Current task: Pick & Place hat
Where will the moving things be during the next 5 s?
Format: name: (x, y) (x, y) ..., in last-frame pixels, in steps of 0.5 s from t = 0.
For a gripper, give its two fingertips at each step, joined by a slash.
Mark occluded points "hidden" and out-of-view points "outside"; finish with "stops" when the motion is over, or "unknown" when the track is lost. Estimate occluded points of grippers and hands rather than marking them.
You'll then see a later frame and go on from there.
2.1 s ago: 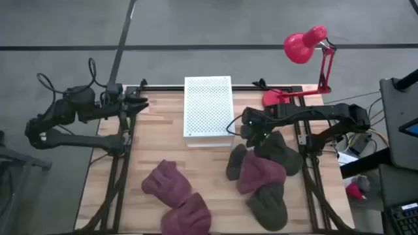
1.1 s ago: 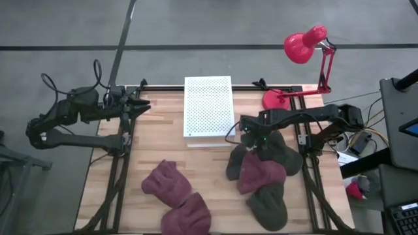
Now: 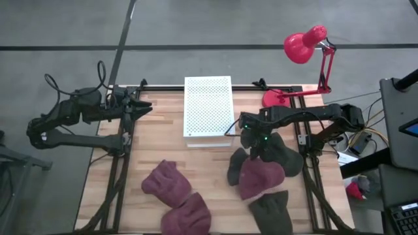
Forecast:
maroon cap: (259, 177) (250, 174) (240, 165) (221, 146) (202, 119) (200, 104) (207, 93) stops
dark grey cap: (248, 168) (242, 160) stops
robot's right gripper: (251, 160)/(251, 160) (251, 158)/(251, 158) (247, 154)/(247, 154) (227, 129)/(227, 129) (207, 103)/(207, 103) (208, 82)/(208, 82) (219, 76)/(219, 76) (224, 74)/(224, 74) (223, 76)/(225, 73) (223, 83)/(223, 77) (226, 115)/(225, 109)

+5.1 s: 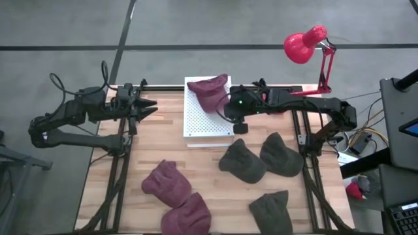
robot's left gripper: (161, 105)/(162, 109) (161, 105)/(162, 110) (161, 106)/(162, 111) (161, 107)/(162, 111) (157, 113)/(158, 117) (143, 133)/(145, 136) (150, 149)/(152, 152) (156, 161)/(158, 164) (160, 161)/(161, 164) (162, 169)/(163, 172) (166, 173)/(166, 175)
robot's right gripper: (225, 116)/(225, 110) (224, 111)/(225, 105) (219, 113)/(219, 106) (210, 108)/(210, 102) (213, 114)/(213, 107) (221, 125)/(221, 118) (228, 141)/(228, 135) (232, 155)/(231, 149) stops

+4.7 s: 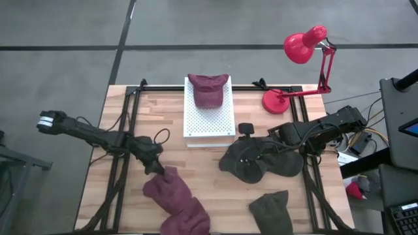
maroon cap: (168, 190) (168, 190) (168, 190) (168, 190) (168, 189) (168, 189) (168, 189) (169, 189) (170, 185) (171, 179) (175, 174)
robot's left gripper: (164, 172)/(164, 175) (166, 173)/(166, 174) (170, 170)/(170, 170) (159, 166)/(159, 166) (152, 168)/(153, 169) (153, 169)/(156, 173) (152, 177)/(155, 181) (150, 176)/(154, 180) (154, 176)/(154, 176) (163, 162)/(163, 162) (169, 157)/(169, 157)

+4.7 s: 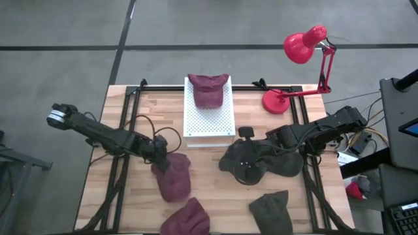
maroon cap: (172, 176) (177, 173) (183, 170) (187, 168) (187, 167) (187, 167) (187, 168) (185, 164) (190, 163) (194, 162) (198, 157)
robot's left gripper: (165, 158)/(165, 158) (170, 155)/(170, 155) (174, 154)/(174, 154) (176, 153)/(176, 153) (176, 155)/(176, 155) (177, 156)/(177, 156) (177, 156)/(177, 156) (178, 155)/(178, 155) (179, 154)/(179, 154) (181, 153)/(181, 153) (183, 146)/(183, 152)
robot's right gripper: (234, 157)/(234, 154) (234, 158)/(233, 154) (226, 155)/(226, 152) (212, 153)/(212, 151) (196, 150)/(195, 148) (187, 160)/(185, 152) (186, 153)/(184, 145) (191, 160)/(188, 153) (188, 157)/(187, 157) (192, 155)/(192, 155) (199, 151)/(199, 151)

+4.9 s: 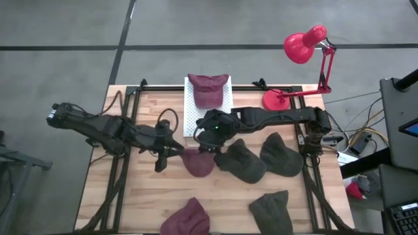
maroon cap: (198, 161) (199, 142) (200, 123) (205, 104) (209, 91) (208, 88) stops
robot's left gripper: (183, 149)/(183, 154) (176, 129)/(177, 135) (166, 119)/(167, 125) (163, 113)/(165, 119) (159, 98)/(163, 103) (160, 99)/(164, 104) (161, 99)/(164, 104) (161, 99)/(164, 104) (162, 102)/(165, 107) (160, 126)/(161, 131) (176, 154)/(175, 159)
robot's right gripper: (198, 153)/(198, 153) (199, 140)/(198, 140) (204, 115)/(204, 115) (213, 86)/(213, 86) (214, 73)/(214, 73) (209, 70)/(209, 70) (206, 65)/(206, 63) (207, 63)/(207, 58) (206, 70)/(205, 65) (210, 109)/(208, 105) (231, 156)/(228, 152)

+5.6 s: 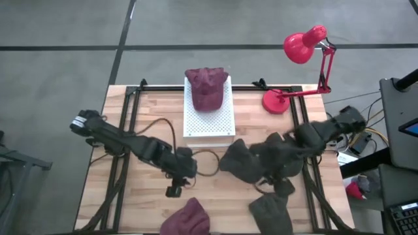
robot's left gripper: (191, 179)/(189, 184) (196, 186)/(194, 192) (194, 200)/(193, 205) (195, 202)/(193, 207) (193, 200)/(192, 205) (189, 201)/(189, 206) (187, 204)/(187, 205) (185, 208)/(185, 208) (187, 203)/(187, 203) (188, 200)/(188, 200) (192, 199)/(192, 199)
robot's right gripper: (259, 185)/(255, 179) (264, 204)/(261, 197) (263, 206)/(260, 200) stops

